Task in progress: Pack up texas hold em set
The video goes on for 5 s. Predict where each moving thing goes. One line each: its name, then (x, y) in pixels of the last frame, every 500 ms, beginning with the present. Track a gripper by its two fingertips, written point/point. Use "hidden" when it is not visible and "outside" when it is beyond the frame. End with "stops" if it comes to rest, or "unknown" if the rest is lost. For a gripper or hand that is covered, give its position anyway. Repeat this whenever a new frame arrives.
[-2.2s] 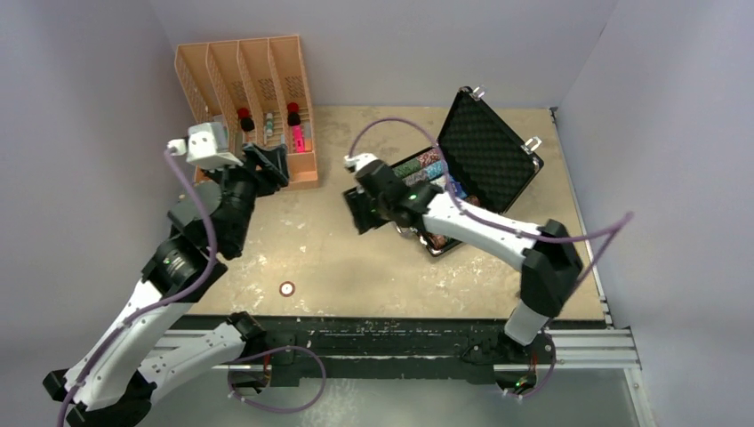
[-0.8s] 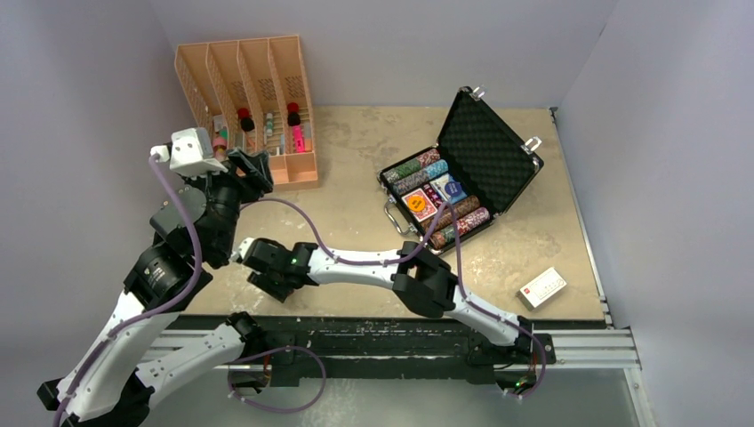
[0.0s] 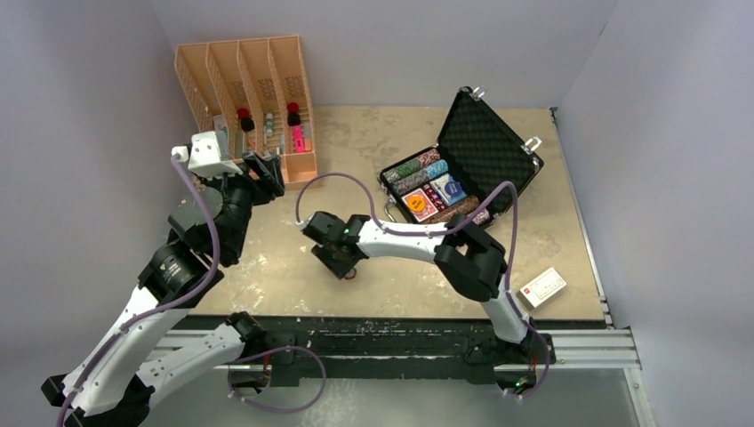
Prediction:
red and white poker chip: (349, 272) (351, 274) (353, 271) (370, 246) (371, 221) (366, 214) (364, 212) (366, 207) (372, 206) (379, 208) (397, 207)
robot's left gripper: (250, 160)/(278, 155) (252, 162)/(280, 157) (255, 168)/(283, 163) (289, 210)/(317, 204) (335, 230)/(358, 229) (356, 217)/(367, 217) (361, 212)/(362, 212) (364, 202)/(366, 203) (368, 208)/(369, 209) (366, 208)/(368, 211) (321, 187)/(341, 191)
robot's right gripper: (340, 273)/(349, 263) (343, 277)/(354, 265) (344, 273)/(354, 264) (362, 241)/(374, 235) (369, 212)/(381, 213) (360, 208)/(371, 211) (360, 207)/(370, 210) (376, 193)/(391, 179) (377, 213)/(378, 199) (374, 213)/(374, 213) (404, 211)/(405, 211)

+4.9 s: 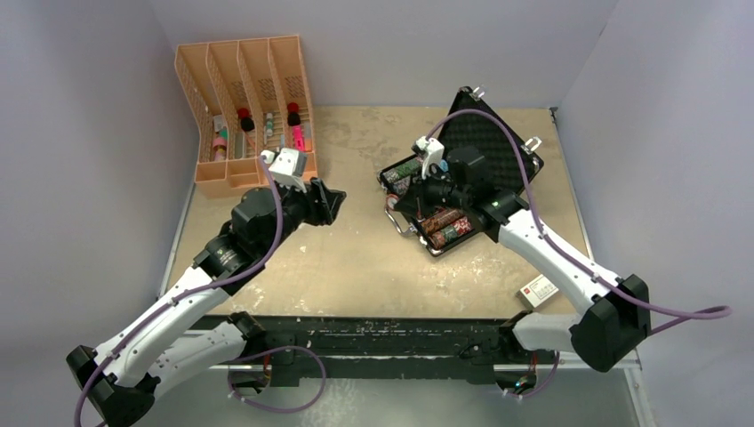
red and white poker chip: (392, 203) (425, 232) hidden hidden hidden hidden hidden hidden hidden hidden hidden
black poker case: (461, 176) (461, 176) (461, 176) (461, 176) (461, 176) (461, 176) (461, 176) (456, 177) (445, 188) (436, 198) (436, 198)
robot's left gripper: (325, 187)/(344, 192) (315, 186)/(335, 189) (314, 186)/(334, 189) (314, 186)/(334, 189) (314, 186)/(335, 189) (305, 191)/(331, 192) (291, 190)/(320, 188) (297, 192)/(325, 191) (307, 194)/(335, 193) (321, 195)/(348, 195) (363, 185)/(372, 183)
robot's right gripper: (395, 205)/(395, 205) (429, 238)/(430, 238) (437, 241)/(437, 241) (437, 240)/(440, 240) (434, 228)/(440, 227) (442, 166)/(474, 166) (490, 121)/(529, 122) (479, 136)/(506, 131) (434, 156)/(460, 149) (405, 178)/(431, 173) (426, 191)/(434, 191)

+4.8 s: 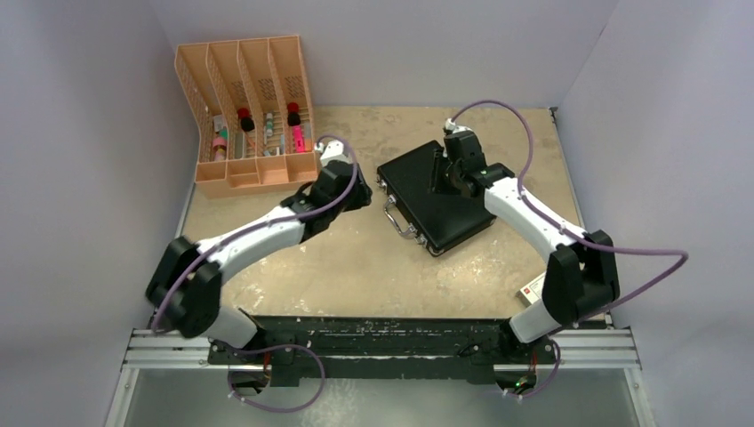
robot's left gripper: (357, 193)/(369, 190) (370, 179)/(375, 178) (375, 185)/(377, 184) (377, 191)/(378, 190) (372, 187)/(376, 186) (390, 184)/(401, 178) (399, 200)/(405, 197) (399, 200)/(404, 197) (395, 198)/(400, 196) (316, 159)/(336, 153) (212, 178)/(240, 166)
robot's right gripper: (428, 185)/(439, 186) (424, 191)/(431, 191) (421, 192)/(428, 192) (420, 195)/(426, 194) (421, 189)/(428, 188) (418, 222)/(420, 222) (413, 231)/(415, 231) (413, 240)/(413, 240) (418, 225)/(420, 225) (457, 180)/(483, 183) (526, 172)/(557, 182)

